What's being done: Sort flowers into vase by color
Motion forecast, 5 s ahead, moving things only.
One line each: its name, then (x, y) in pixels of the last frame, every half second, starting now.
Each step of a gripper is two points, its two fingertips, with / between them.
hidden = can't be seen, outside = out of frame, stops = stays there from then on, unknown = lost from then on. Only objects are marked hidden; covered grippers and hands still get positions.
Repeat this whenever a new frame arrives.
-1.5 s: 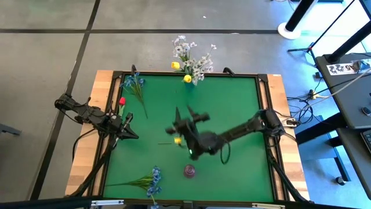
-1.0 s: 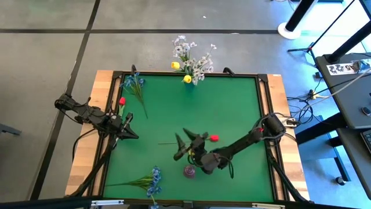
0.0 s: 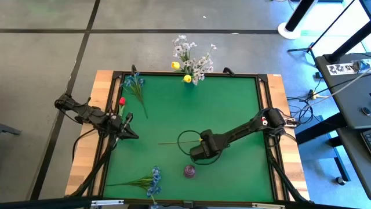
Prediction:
red tulip: (195, 141) (190, 138) (185, 135) (181, 133) (179, 134) (180, 129) (181, 124) (170, 115) (163, 148) (180, 159) (184, 156)
robot's right gripper: (206, 148)/(214, 146) (200, 137)/(211, 133) (184, 118)/(195, 116) (184, 126)/(195, 124) (181, 126)/(192, 125) (178, 119)/(188, 118) (185, 114)/(185, 113) (164, 113)/(165, 112) (156, 141)/(156, 140) (175, 154)/(175, 154) (178, 149)/(179, 148)

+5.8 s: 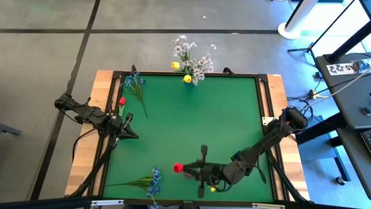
red tulip: (183, 170) (195, 158) (199, 145) (205, 150) (211, 156) stops
blue flower bunch: (136, 89) (136, 89) (136, 89) (136, 89) (136, 89) (136, 89) (136, 89) (137, 90) (160, 96) (180, 120) (193, 122)
small purple vase: (190, 171) (194, 164) (203, 164) (205, 168) (206, 172) stops
robot's left gripper: (138, 138)/(138, 138) (137, 137)/(137, 137) (136, 132)/(136, 132) (130, 119)/(130, 120) (156, 122)/(156, 122) (149, 94)/(150, 95) (135, 92)/(141, 92) (139, 95)/(143, 95) (160, 100)/(161, 100) (182, 126)/(182, 127) (197, 127)/(197, 128)
robot's right gripper: (179, 166)/(179, 166) (193, 154)/(193, 153) (196, 139)/(196, 138) (206, 151)/(204, 142) (222, 160)/(216, 147) (228, 163)/(222, 150) (232, 166)/(227, 152) (231, 164)/(227, 150) (231, 164)/(227, 150) (209, 140)/(211, 129) (198, 130)/(199, 119)

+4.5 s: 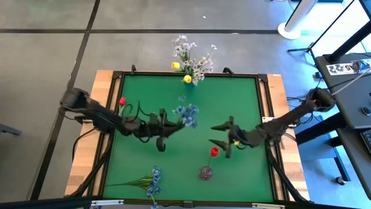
blue flower bunch: (180, 120) (193, 122) (206, 123) (219, 125) (248, 154) (236, 161) (230, 161) (220, 162) (213, 162) stops
robot's left gripper: (182, 126)/(182, 127) (197, 127)/(197, 128) (198, 128)/(198, 129) (192, 140)/(191, 146) (179, 144)/(179, 150) (150, 128)/(152, 132) (128, 129)/(132, 132) (129, 127)/(133, 130) (125, 114)/(129, 116) (120, 107)/(124, 108) (118, 106)/(122, 107)
robot's right gripper: (209, 140)/(211, 129) (198, 130)/(199, 119) (198, 125)/(198, 119) (213, 128)/(213, 128) (246, 157)/(246, 157) (232, 166)/(232, 165) (229, 166)/(229, 165) (216, 166)/(215, 163) (217, 172)/(214, 157) (216, 171)/(213, 153) (216, 171)/(213, 153)

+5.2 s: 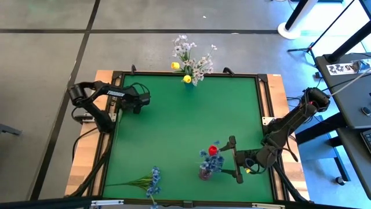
red tulip: (120, 115) (133, 118) (151, 147) (165, 158) (177, 165) (185, 161) (186, 161) (187, 162) (189, 163) (191, 163) (195, 169)
robot's left gripper: (120, 106)/(121, 106) (138, 110)/(138, 110) (161, 145)/(161, 146) (171, 163)/(171, 163) (176, 166)/(176, 167) (183, 159)/(182, 160) (183, 162)/(182, 163) (184, 161)/(184, 162) (185, 160)/(185, 161) (190, 163)/(190, 163) (200, 170)/(198, 174)
robot's right gripper: (216, 171)/(213, 153) (219, 169)/(216, 151) (218, 163)/(217, 145) (218, 159)/(219, 140) (218, 159)/(219, 139) (218, 159)/(218, 140) (218, 159)/(218, 140) (218, 159)/(218, 140) (218, 159)/(218, 140) (218, 159)/(218, 140) (218, 156)/(219, 137)

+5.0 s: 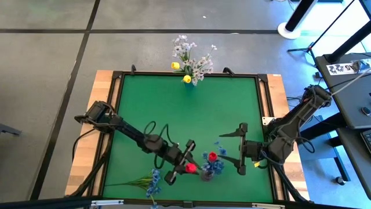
blue flower bunch: (144, 183) (144, 183) (144, 183) (144, 181) (154, 158) (176, 136) (196, 125) (205, 126) (206, 129) (222, 133) (241, 138)
robot's left gripper: (200, 170)/(198, 174) (190, 165)/(185, 174) (144, 176)/(144, 183) (132, 182)/(132, 190) (141, 167)/(141, 168) (173, 139)/(173, 140) (190, 134)/(190, 134) (201, 133)/(201, 134) (200, 138)/(200, 139) (191, 141)/(191, 146) (178, 153)/(178, 159)
robot's right gripper: (218, 156)/(219, 137) (228, 154)/(231, 134) (230, 148)/(236, 130) (233, 147)/(240, 129) (244, 169)/(248, 149) (235, 143)/(240, 130) (215, 139)/(219, 129) (197, 136)/(199, 124) (195, 135)/(195, 132) (206, 128)/(206, 127) (232, 143)/(231, 143)

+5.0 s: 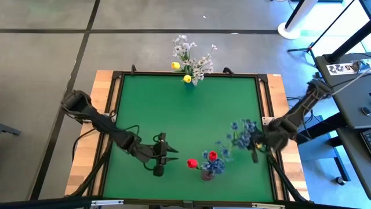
red tulip: (210, 161) (210, 161) (210, 161) (207, 161) (205, 161) (204, 159) (203, 158) (203, 159) (202, 152) (200, 144) (198, 136)
red tulip: (197, 166) (197, 166) (197, 166) (194, 165) (193, 168) (194, 164) (194, 162) (195, 162) (193, 155) (190, 145) (187, 135)
blue flower bunch: (214, 164) (214, 164) (214, 164) (211, 163) (208, 163) (206, 161) (205, 160) (206, 160) (204, 154) (201, 146) (198, 138)
blue flower bunch: (241, 138) (249, 169) (237, 170) (230, 168) (228, 167) (215, 168) (210, 168) (213, 171) (211, 165) (207, 157) (203, 148)
small purple vase: (207, 174) (207, 174) (207, 174) (204, 175) (204, 173) (204, 173) (205, 172) (206, 173) (206, 169) (205, 164) (205, 159)
robot's left gripper: (178, 153)/(178, 159) (184, 152)/(184, 157) (187, 162)/(187, 168) (194, 166)/(194, 172) (199, 164)/(199, 169) (200, 161)/(200, 167) (198, 162)/(198, 168) (192, 167)/(191, 173) (190, 171)/(189, 177) (175, 171)/(173, 178) (160, 161)/(158, 166)
robot's right gripper: (232, 143)/(231, 143) (237, 176)/(236, 175) (223, 175)/(223, 173) (217, 173)/(217, 172) (216, 172)/(216, 171) (206, 172)/(206, 171) (204, 175)/(203, 170) (224, 187)/(221, 170) (230, 188)/(230, 174) (206, 177)/(210, 166) (195, 158)/(201, 148)

